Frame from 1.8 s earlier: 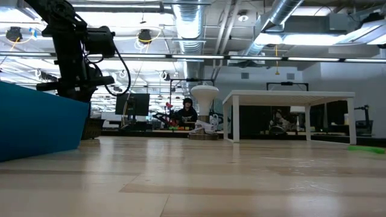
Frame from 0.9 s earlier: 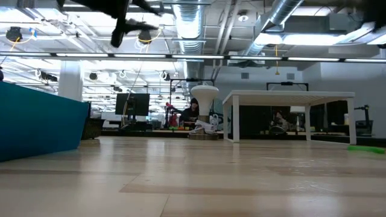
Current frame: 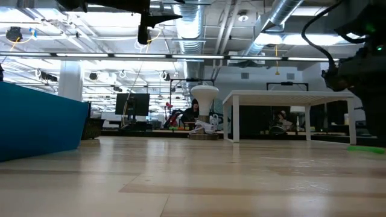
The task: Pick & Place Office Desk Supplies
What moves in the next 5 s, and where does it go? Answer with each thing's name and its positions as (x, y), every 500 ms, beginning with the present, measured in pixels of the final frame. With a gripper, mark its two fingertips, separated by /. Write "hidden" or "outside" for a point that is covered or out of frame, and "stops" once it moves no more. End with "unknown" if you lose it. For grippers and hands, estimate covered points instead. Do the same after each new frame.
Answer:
green utility knife: (367, 149) (367, 149) (367, 149) hidden hidden hidden hidden hidden (151, 14) hidden hidden
robot's left gripper: (182, 15)/(185, 3) (182, 16)/(185, 3) (184, 10)/outside outside outside outside outside outside (130, 53)/(130, 53) (82, 110)/(82, 110) (83, 112)/(89, 114)
robot's right gripper: (375, 136)/(382, 139) (370, 157)/(376, 157) (348, 139)/(349, 139) outside outside outside outside outside outside outside outside

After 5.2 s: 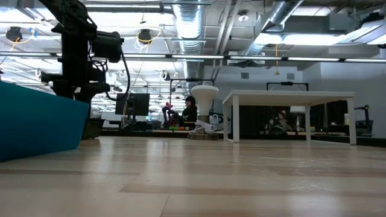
robot's left gripper: (71, 112)/(83, 115) (67, 104)/(82, 106) (76, 107)/(90, 108) (83, 106)/(98, 103) outside outside outside outside outside outside outside
robot's right gripper: outside outside outside outside outside outside outside outside (276, 10)/(276, 10) outside outside

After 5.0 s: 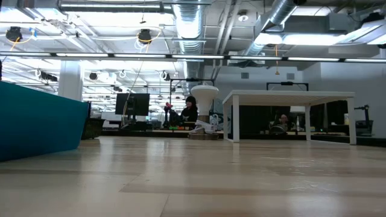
green scissors: hidden hidden hidden hidden (139, 35) (146, 32) (107, 78) hidden hidden hidden hidden
robot's left gripper: outside outside outside outside (208, 3)/(208, 3) outside (111, 85)/(111, 85) (82, 91)/(82, 91) (58, 108)/(58, 108) (62, 97)/(69, 99) (138, 27)/(139, 6)
robot's right gripper: outside outside outside outside outside outside outside outside/(238, 3) stops

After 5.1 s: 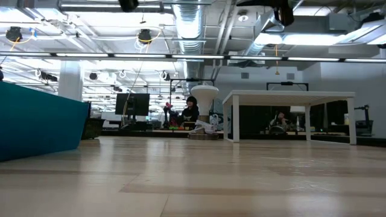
blue plastic bin: (37, 121) (37, 121) (37, 121) (42, 121) (54, 121) (65, 122) (96, 124) (115, 125) stops
robot's left gripper: outside (36, 25)/outside (45, 90)/(51, 78) (109, 81)/(117, 68) (41, 91)/(52, 84) (118, 121)/(140, 102) (245, 78)/(259, 57) outside outside outside outside
robot's right gripper: outside/(236, 4) outside/(240, 1) outside outside outside outside outside outside outside/(216, 16) (171, 66)/(175, 75) (149, 107)/(154, 111)

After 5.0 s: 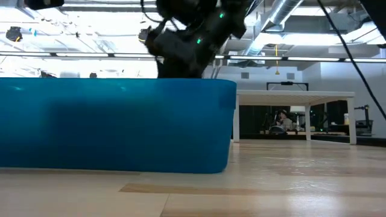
blue plastic bin: (115, 125) (113, 124) (113, 84) (112, 41) (150, 10) (200, 6) (245, 5) (271, 7) (275, 17) (281, 36) (294, 52)
robot's right gripper: (149, 107)/(154, 111) (151, 140)/(151, 140) (148, 73)/(148, 73) (168, 73)/(168, 73) (189, 32)/(189, 32) (233, 9)/(233, 9) (270, 15)/(270, 15) (299, 13)/(299, 13) (296, 29)/(296, 29) (305, 46)/(305, 46) (315, 60)/(315, 60)

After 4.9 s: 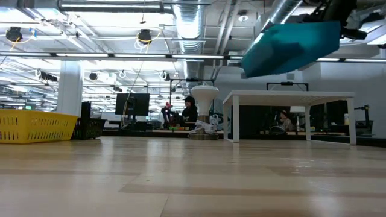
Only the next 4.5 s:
blue plastic bin: (292, 47) (301, 64) (305, 69) (309, 70) (312, 70) (314, 71) (314, 72) stops
robot's right gripper: (314, 56)/(314, 56) (324, 77)/(324, 77) (329, 81)/(329, 81) (335, 81)/(335, 81) (337, 81)/(337, 81) (336, 81)/(336, 81) (337, 83)/(337, 83) (338, 83)/(338, 83) stops

